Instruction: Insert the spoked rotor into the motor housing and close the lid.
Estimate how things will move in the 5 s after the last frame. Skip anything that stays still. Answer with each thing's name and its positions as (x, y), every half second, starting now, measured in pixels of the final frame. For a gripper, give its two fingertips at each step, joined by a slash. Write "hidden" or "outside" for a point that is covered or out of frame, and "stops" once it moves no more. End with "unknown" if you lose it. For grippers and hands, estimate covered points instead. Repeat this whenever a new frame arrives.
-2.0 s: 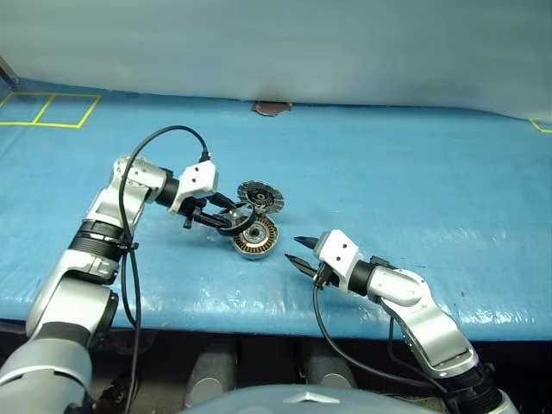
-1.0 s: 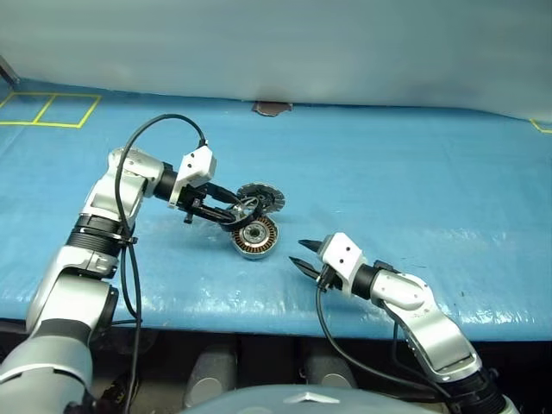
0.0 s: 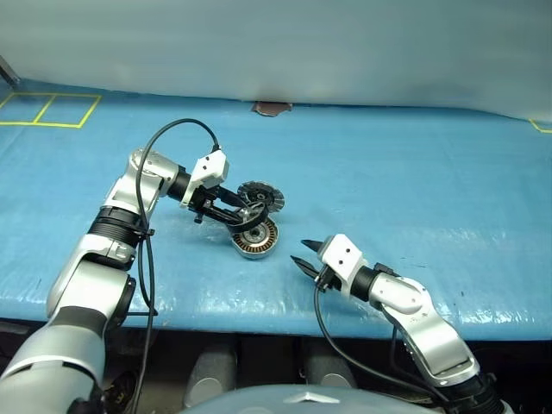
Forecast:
spoked rotor: (247, 217) (247, 219) (250, 223) (249, 223) (255, 232) stops
left gripper: (248, 205)/(242, 221) (247, 207)/(242, 222) (250, 210)/(245, 226) (249, 210)/(244, 227) (255, 204)/(248, 229) (246, 207)/(241, 233) (230, 217)/(230, 245) (226, 224)/(231, 251) (226, 223)/(232, 249) (230, 221)/(236, 248) (230, 222)/(237, 248)
right gripper: (300, 241)/(290, 255) (297, 241)/(287, 255) (297, 241)/(286, 254) (298, 240)/(286, 254) (298, 239)/(287, 254) (295, 233)/(284, 248) (285, 222)/(277, 234) (268, 225)/(267, 229) (259, 224)/(257, 227) (257, 221)/(255, 224) (265, 212)/(264, 216)

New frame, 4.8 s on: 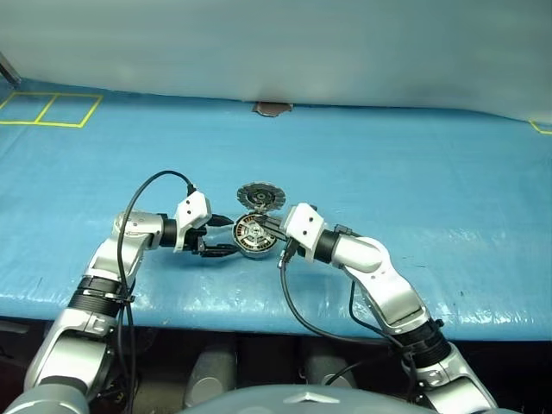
round metal lid: (261, 197) (261, 197) (259, 198) (256, 200) (252, 210) (249, 221) (247, 230) stops
left gripper: (235, 223)/(241, 248) (224, 220)/(231, 247) (216, 223)/(224, 249) (212, 224)/(221, 249) (210, 218)/(221, 243) (209, 217)/(220, 241) (209, 219)/(219, 243) (212, 225)/(221, 249) (214, 228)/(223, 252) (218, 227)/(227, 252) (220, 226)/(229, 250)
right gripper: (256, 216)/(254, 220) (279, 206)/(277, 209) (281, 176)/(279, 179) (267, 171)/(265, 173) (254, 193)/(253, 197) (248, 212)/(246, 215) (245, 224)/(243, 227) (246, 226)/(244, 229) (243, 227)/(241, 230) (246, 223)/(244, 226) (258, 207)/(244, 224)

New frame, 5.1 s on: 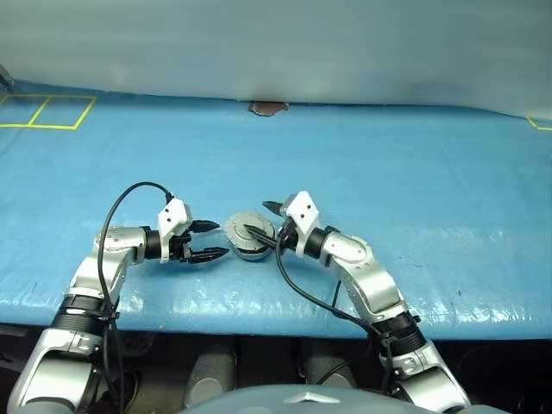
right gripper: (261, 203)/(243, 225) (258, 207)/(235, 232) (256, 213)/(237, 236) (255, 218)/(238, 242) (252, 218)/(237, 243) (255, 218)/(242, 244) stops

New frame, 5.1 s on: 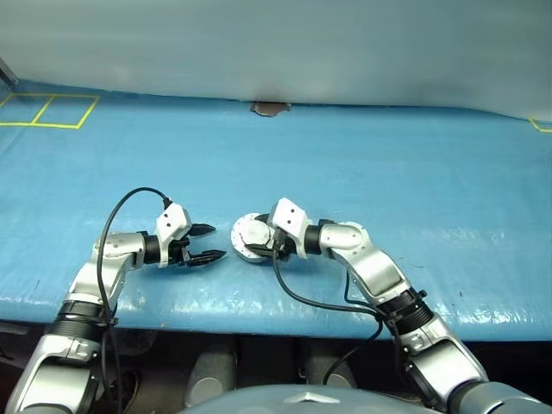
left gripper: (216, 229)/(227, 253) (220, 221)/(230, 240) (229, 223)/(232, 229) (237, 226)/(238, 230) (239, 227)/(240, 231) (242, 228)/(244, 231) (245, 228)/(247, 230) (243, 228)/(245, 230) (242, 228)/(244, 231) (240, 226)/(241, 229) (237, 217)/(238, 221)
right gripper: (254, 218)/(245, 246) (254, 217)/(243, 243) (254, 217)/(242, 242) (254, 217)/(242, 242) (262, 210)/(246, 235) (278, 193)/(254, 217) (281, 230)/(279, 240) (279, 228)/(283, 245) (273, 226)/(279, 244) (274, 229)/(279, 242) (281, 225)/(284, 238)

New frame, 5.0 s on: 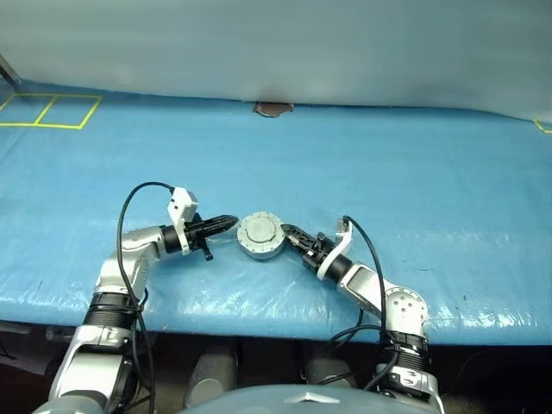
round motor housing: (261, 237) (267, 234) (270, 228) (274, 222) (278, 191) (278, 189) (267, 186) (261, 196) (258, 196) (259, 198) (235, 191)
round metal lid: (260, 232) (266, 228) (270, 222) (274, 216) (278, 188) (277, 185) (266, 181) (261, 191) (258, 191) (258, 194) (234, 188)
left gripper: (237, 217)/(238, 221) (234, 208)/(235, 211) (234, 206)/(235, 209) (234, 204)/(235, 206) (229, 198)/(233, 202) (236, 195)/(233, 203) (244, 198)/(242, 210) (248, 191)/(243, 211) (263, 189)/(255, 210) (260, 184)/(254, 204) (235, 177)/(231, 197)
right gripper: (281, 225)/(284, 238) (286, 220)/(289, 234) (291, 215)/(293, 229) (295, 211)/(296, 224) (301, 184)/(301, 198) (301, 180)/(301, 195) (291, 175)/(292, 191) (285, 185)/(286, 199) (281, 185)/(284, 199) (281, 185)/(284, 200) (285, 192)/(289, 207)

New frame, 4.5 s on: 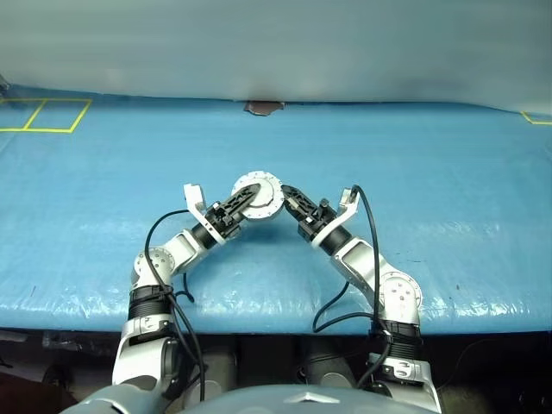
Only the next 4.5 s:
round motor housing: (259, 198) (235, 191) (211, 185) (178, 176) (189, 179) (174, 184) (171, 185) (173, 184) stops
round metal lid: (258, 194) (234, 188) (211, 182) (178, 173) (188, 175) (174, 179) (170, 180) (172, 179) stops
left gripper: (260, 184)/(254, 204) (235, 177)/(231, 197) (210, 170)/(208, 190) (173, 162)/(175, 181) (186, 164)/(187, 182) (175, 165)/(174, 185) (181, 158)/(190, 175) (204, 141)/(229, 153) (247, 198)/(262, 225) (264, 221)/(276, 254)
right gripper: (281, 185)/(284, 200) (285, 192)/(289, 207) (289, 199)/(294, 215) (291, 207)/(296, 223) (288, 206)/(293, 221) (288, 203)/(292, 218) (296, 205)/(294, 219) (311, 210)/(296, 222) (326, 212)/(305, 231) (332, 212)/(309, 235)

